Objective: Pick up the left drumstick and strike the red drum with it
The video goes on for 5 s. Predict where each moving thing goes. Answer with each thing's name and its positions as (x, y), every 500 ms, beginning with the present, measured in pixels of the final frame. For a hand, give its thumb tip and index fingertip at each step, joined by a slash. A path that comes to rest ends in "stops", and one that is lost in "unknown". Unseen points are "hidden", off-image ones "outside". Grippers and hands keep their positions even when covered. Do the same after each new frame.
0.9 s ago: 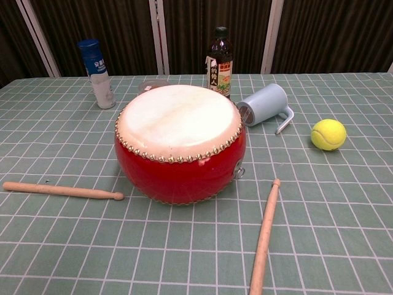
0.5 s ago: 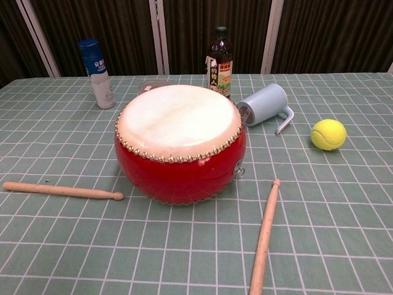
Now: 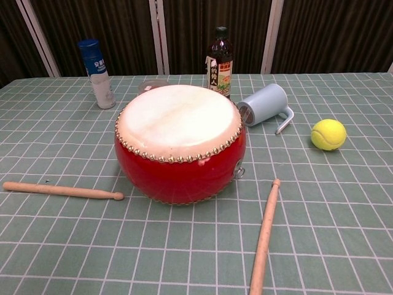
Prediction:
wooden drumstick: (63, 191) (63, 191) (63, 191) (63, 191) (63, 192) (64, 186) (73, 141) (86, 80) (96, 104) (111, 89) (125, 38)
left five-fingered robot hand: outside outside (28, 188)/(36, 173) (36, 192)/(41, 180) (47, 195)/(50, 187) (48, 189)/(49, 181) (51, 147)/(53, 137) (64, 93)/(64, 79) (79, 117)/(79, 104) (87, 104)/(94, 88) (91, 55)/(102, 32)

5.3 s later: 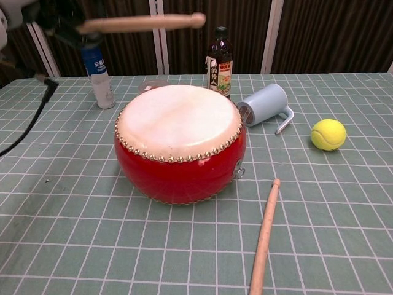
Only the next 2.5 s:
wooden drumstick: (126, 25) (97, 71) (70, 91) (43, 154) (53, 197) (72, 198)
left five-fingered robot hand: (98, 42)/(101, 18) (72, 78)/(74, 64) (42, 96)/(43, 83) (18, 156)/(22, 143) (27, 205)/(44, 177) (16, 116)/(10, 86)

